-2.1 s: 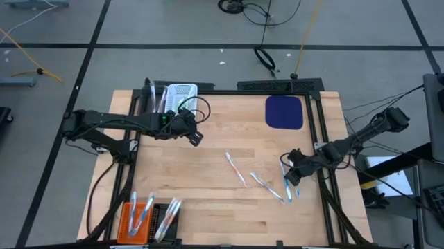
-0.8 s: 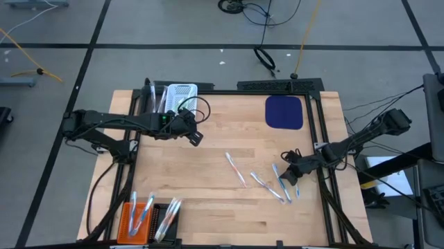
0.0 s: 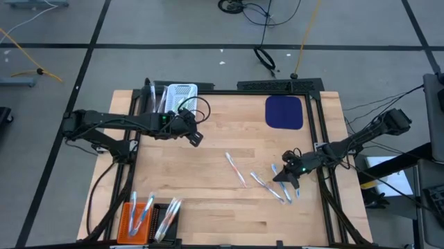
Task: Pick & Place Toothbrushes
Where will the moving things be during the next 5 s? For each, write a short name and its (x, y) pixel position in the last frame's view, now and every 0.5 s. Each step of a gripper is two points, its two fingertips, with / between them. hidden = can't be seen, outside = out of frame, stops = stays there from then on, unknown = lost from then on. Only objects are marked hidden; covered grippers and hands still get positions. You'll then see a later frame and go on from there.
blue wrapped toothbrush: (282, 183) (282, 183) (282, 183) (282, 183) (282, 183) (282, 183) (286, 180) (283, 173) (265, 164) (258, 164) (256, 176)
blue wrapped toothbrush: (295, 179) (295, 179) (295, 179) (295, 179) (295, 179) (295, 179) (295, 177) (301, 167) stops
robot's left gripper: (191, 124)/(197, 128) (192, 124)/(197, 129) (192, 124)/(197, 129) (192, 124)/(197, 128) (201, 121)/(206, 125) (212, 114)/(217, 117) (215, 111)/(220, 114) (215, 111)/(220, 114) (219, 111)/(223, 114) (228, 137)/(228, 144) (230, 154)/(229, 162)
robot's right gripper: (274, 180)/(274, 180) (275, 176)/(275, 176) (278, 172)/(278, 172) (277, 172)/(277, 172) (276, 174)/(279, 168) (275, 175)/(278, 169) (277, 173)/(278, 171) (276, 171)/(276, 171) (257, 159)/(257, 159) (250, 155)/(250, 155) (246, 168)/(246, 168)

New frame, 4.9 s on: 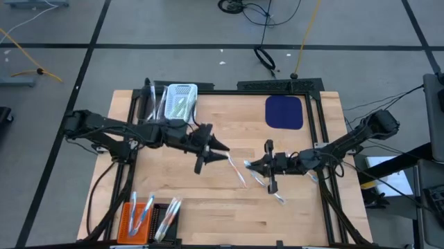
blue wrapped toothbrush: (256, 175) (258, 178) (258, 178) (258, 178) (257, 177) (249, 176) (218, 181) (180, 197) (162, 199) (151, 201) (143, 203)
robot's left gripper: (230, 149)/(228, 156) (240, 167)/(238, 175) (249, 170)/(247, 178) (250, 166)/(249, 175) (249, 170)/(249, 171) (247, 175)/(247, 175) (220, 178)/(220, 178) (184, 193)/(184, 193) (165, 192)/(166, 192) (149, 198)/(149, 198) (141, 200)/(142, 200)

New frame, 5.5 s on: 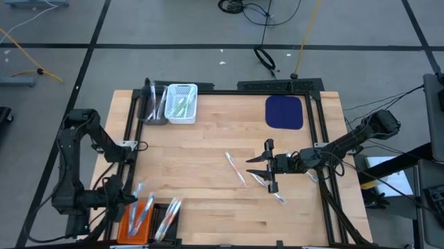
robot's left gripper: (137, 198)/(137, 198) (135, 200)/(135, 200) (135, 205)/(135, 206) (136, 206)/(136, 207) (135, 205)/(137, 210) (136, 192)/(138, 197) (148, 171)/(149, 176) (167, 164)/(170, 169) (183, 159)/(185, 165) (188, 158)/(191, 163) (191, 159)/(193, 164)
robot's right gripper: (247, 169)/(246, 162) (247, 169)/(246, 162) (247, 169)/(246, 162) (247, 169)/(246, 162) (247, 169)/(246, 162) (246, 170)/(246, 162) (250, 166)/(250, 160) (266, 174)/(267, 170) (286, 167)/(287, 164) (297, 163)/(300, 159) (296, 166)/(300, 160)

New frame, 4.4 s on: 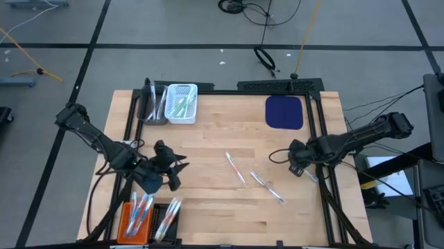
blue wrapped toothbrush: (302, 167) (302, 167) (301, 166) (278, 161) (256, 159) (239, 166) (233, 169) (230, 169) (228, 171) (216, 176) (189, 186)
robot's left gripper: (187, 157)/(190, 163) (191, 159)/(193, 164) (191, 159)/(193, 164) (191, 159)/(193, 164) (197, 161)/(199, 167) (216, 162)/(218, 168) (225, 167)/(226, 173) (230, 167)/(231, 173) (234, 173)/(234, 174) (228, 174)/(228, 175) (195, 185)/(195, 186)
robot's right gripper: (298, 160)/(301, 157) (299, 164)/(303, 158) (297, 164)/(299, 162) (278, 161)/(278, 160) (252, 155)/(252, 154) (241, 163)/(241, 161) (227, 169)/(227, 168) (227, 169)/(227, 167) (227, 170)/(226, 167) (228, 172)/(227, 167) (232, 175)/(231, 170)

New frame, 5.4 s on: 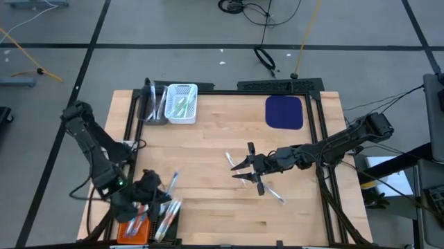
blue wrapped toothbrush: (167, 194) (149, 200) (138, 203) (135, 202) (133, 201) (131, 201) (131, 201) (129, 201) (129, 203) (131, 203) (133, 204)
robot's left gripper: (172, 198)/(172, 199) (153, 206)/(153, 207) (140, 208)/(140, 209) (133, 209)/(133, 209) (133, 203)/(133, 204) (134, 207)/(134, 207) (133, 208)/(133, 209) (130, 209)/(130, 210) (129, 211)/(129, 212) (126, 211)/(126, 213) (135, 211)/(136, 212)

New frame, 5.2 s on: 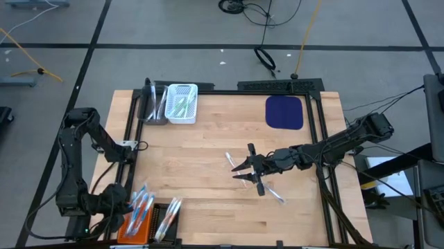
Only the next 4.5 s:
blue wrapped toothbrush: (134, 205) (142, 212) (148, 221) (148, 221) (148, 221) (148, 221) (147, 220) (146, 220) (143, 219) (139, 218)
robot's left gripper: (135, 211)/(136, 212) (134, 209)/(137, 215) (139, 206)/(140, 212) (151, 196)/(153, 200) (161, 202)/(163, 206) (161, 203)/(164, 207) (160, 206)/(162, 210) (160, 208)/(161, 208) (155, 201)/(155, 201) (142, 202)/(143, 202)

